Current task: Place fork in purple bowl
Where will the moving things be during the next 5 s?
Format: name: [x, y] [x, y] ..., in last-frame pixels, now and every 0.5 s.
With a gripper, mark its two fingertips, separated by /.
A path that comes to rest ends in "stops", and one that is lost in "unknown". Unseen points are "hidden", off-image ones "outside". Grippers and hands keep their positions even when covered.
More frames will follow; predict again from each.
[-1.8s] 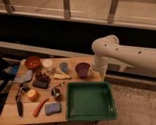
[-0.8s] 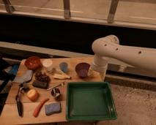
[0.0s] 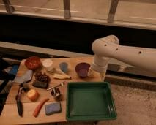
robot's right gripper: [90, 74]/[105, 80] [80, 76]/[96, 79] [61, 82]/[76, 80] [56, 86]/[71, 83] [54, 85]/[69, 82] [54, 79]/[68, 76] [54, 79]/[67, 77] [55, 77]/[68, 76] [57, 78]/[70, 77] stops

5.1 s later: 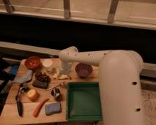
metal fork: [56, 86] [56, 86] [56, 86] [56, 86] [55, 87] [56, 85] [59, 80] [65, 67] [67, 59] [69, 57] [78, 50]
robot's right gripper: [58, 79]/[70, 78] [59, 78]/[71, 78] [59, 81]/[71, 81] [60, 83]/[69, 83] [63, 83]/[64, 83] [64, 80]/[65, 80] [66, 73]/[67, 74] [73, 60]/[74, 60] [76, 52]/[77, 53] [76, 52]/[77, 52] [87, 46]/[88, 47]

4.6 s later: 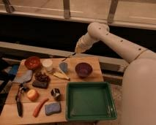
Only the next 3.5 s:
metal fork: [69, 56] [80, 51] [89, 53] [91, 57] [93, 61] [93, 65] [91, 69] [91, 70]
robot's right gripper: [78, 51]/[79, 52] [89, 46]/[90, 47] [99, 50]/[100, 51] [103, 56]/[104, 56] [102, 61]/[103, 62] [101, 61]/[102, 62] [96, 64]/[105, 70] [94, 64]/[106, 72]

